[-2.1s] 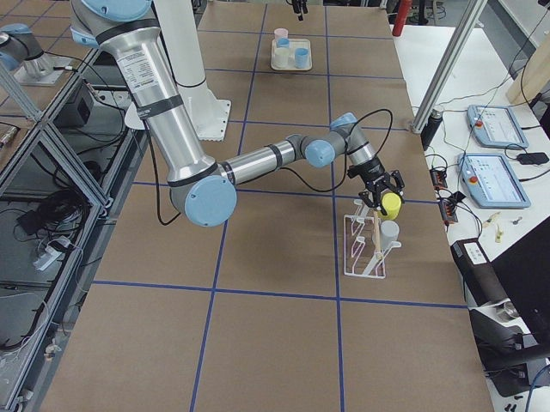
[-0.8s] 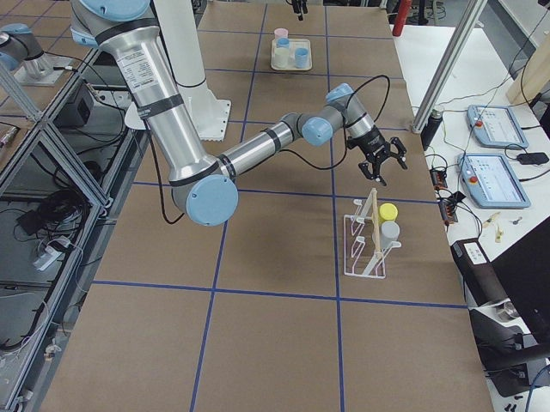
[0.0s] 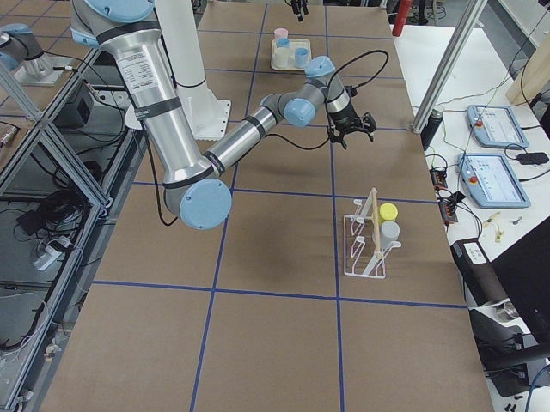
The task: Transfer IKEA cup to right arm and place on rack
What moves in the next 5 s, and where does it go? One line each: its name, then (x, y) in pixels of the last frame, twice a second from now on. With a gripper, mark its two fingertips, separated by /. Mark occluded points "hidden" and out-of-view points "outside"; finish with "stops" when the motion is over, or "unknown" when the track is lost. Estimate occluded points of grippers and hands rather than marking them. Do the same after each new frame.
light blue cup: (302, 58) hidden hidden hidden hidden hidden hidden hidden (290, 51) (287, 54) (283, 59)
robot's left gripper: (307, 16)/(301, 23) (304, 28)/(299, 35) (305, 40)/(301, 47) (302, 49)/(300, 53) (300, 54)/(300, 55) (301, 53)/(301, 53) (304, 42)/(304, 42) (304, 39)/(303, 39) (297, 46)/(297, 46) (287, 53)/(287, 53) (280, 59)/(280, 58)
robot's right gripper: (346, 147)/(370, 140) (319, 115)/(340, 118) (309, 102)/(328, 107) (306, 102)/(325, 106) (306, 102)/(325, 106) (304, 102)/(323, 107) (297, 97)/(316, 101) (285, 91)/(303, 95) (273, 84)/(292, 88) (271, 79)/(290, 83) (272, 79)/(291, 82)

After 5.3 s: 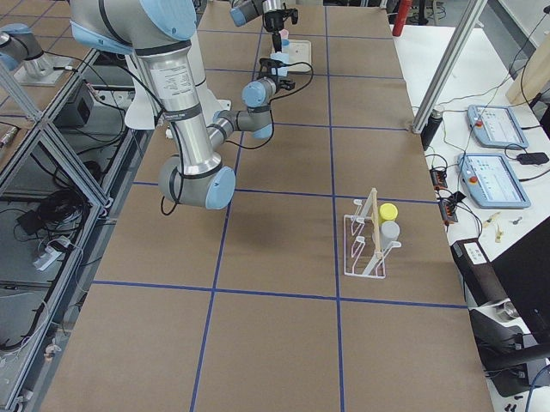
light blue cup: (280, 63) (280, 64) (281, 65) (283, 70) (288, 77) (292, 85) (310, 92) (324, 113) (342, 141) (361, 171) (388, 186)
robot's left gripper: (281, 63)/(281, 63) (282, 66)/(282, 66) (282, 67)/(282, 67) (282, 67)/(282, 67) (284, 64)/(283, 61) (292, 56)/(290, 56) (304, 32)/(299, 39) (313, 13)/(305, 23) stops
robot's right gripper: (272, 78)/(291, 81) (271, 76)/(290, 80) (271, 76)/(288, 79) (273, 76)/(286, 78) (274, 78)/(288, 80) (285, 93)/(298, 96) (303, 105)/(316, 106) (319, 124)/(333, 121) (336, 155)/(352, 146) (359, 184)/(375, 171) (387, 202)/(403, 187)

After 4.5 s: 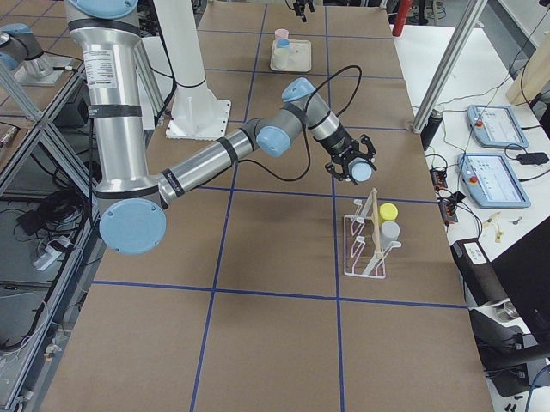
light blue cup: (360, 170) (387, 185) (408, 204) (416, 229) (416, 240) (411, 243) (407, 246) (404, 248) (402, 248) stops
robot's right gripper: (358, 183)/(374, 170) (386, 201)/(402, 186) (412, 215)/(427, 200) (421, 245)/(435, 230) (418, 251)/(433, 235) (413, 251)/(427, 236) (410, 257)/(423, 242) (407, 257)/(420, 243) (406, 258)/(419, 244) stops

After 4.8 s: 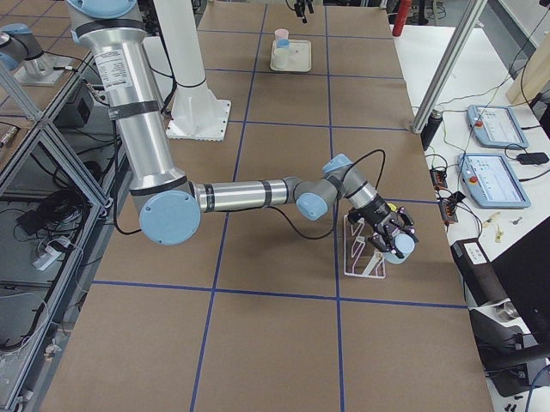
robot's left gripper: (312, 15)/(306, 24) (312, 15)/(306, 24) (312, 15)/(306, 24) (312, 14)/(306, 23) (312, 14)/(307, 23) (311, 17)/(307, 25) (305, 31)/(301, 37) (295, 29)/(291, 35) (290, 28)/(285, 35) (288, 33)/(283, 40) (289, 39)/(285, 44)
robot's right gripper: (403, 257)/(416, 243) (402, 257)/(415, 243) (398, 256)/(416, 236) (395, 238)/(413, 217) (361, 213)/(384, 197) (333, 184)/(359, 180) (312, 153)/(335, 159) (305, 135)/(327, 142) (298, 119)/(318, 127) (293, 115)/(313, 122) (293, 115)/(313, 122)

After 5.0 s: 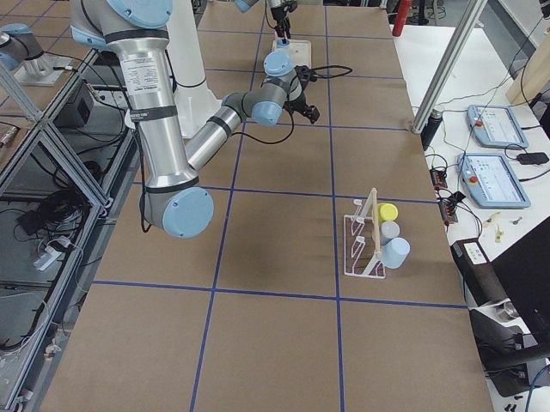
light blue cup: (283, 48) (284, 48) (286, 44) (293, 34) (293, 31) (290, 32) (287, 43) (284, 54) (282, 60) (279, 66) (279, 67)
robot's left gripper: (289, 39)/(285, 44) (289, 43)/(288, 44) (291, 39)/(291, 39) (299, 26)/(299, 27) (299, 23)/(299, 23) (293, 31)/(293, 30) (288, 42)/(288, 42) (287, 54)/(287, 54) (281, 63)/(281, 63) (280, 67)/(280, 67) (280, 68)/(280, 68)
robot's right gripper: (293, 115)/(313, 122) (293, 114)/(313, 121) (292, 109)/(312, 116) (286, 97)/(306, 103) (281, 93)/(301, 98) (277, 88)/(297, 93) (274, 85)/(293, 91) (270, 82)/(289, 87) (268, 77)/(287, 83) stops

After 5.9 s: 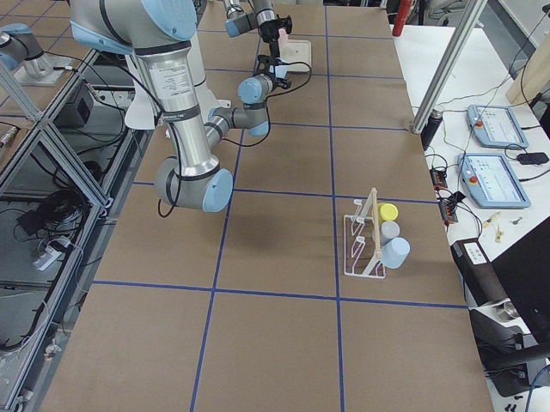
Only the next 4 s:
light blue cup: (279, 68) (280, 69) (284, 71) (292, 76) (302, 83) (312, 90) (322, 109) (333, 135) (341, 156)
robot's left gripper: (280, 69)/(280, 69) (280, 69)/(280, 69) (280, 69)/(280, 68) (283, 67)/(284, 60) (289, 55)/(288, 54) (297, 32)/(293, 36) (304, 10)/(297, 17) (306, 6)/(298, 13) (306, 6)/(298, 13)
robot's right gripper: (270, 75)/(287, 80) (271, 75)/(286, 79) (274, 76)/(289, 80) (280, 79)/(294, 83) (290, 82)/(304, 86) (304, 95)/(319, 96) (317, 110)/(334, 107) (330, 139)/(349, 130) (334, 163)/(354, 153)

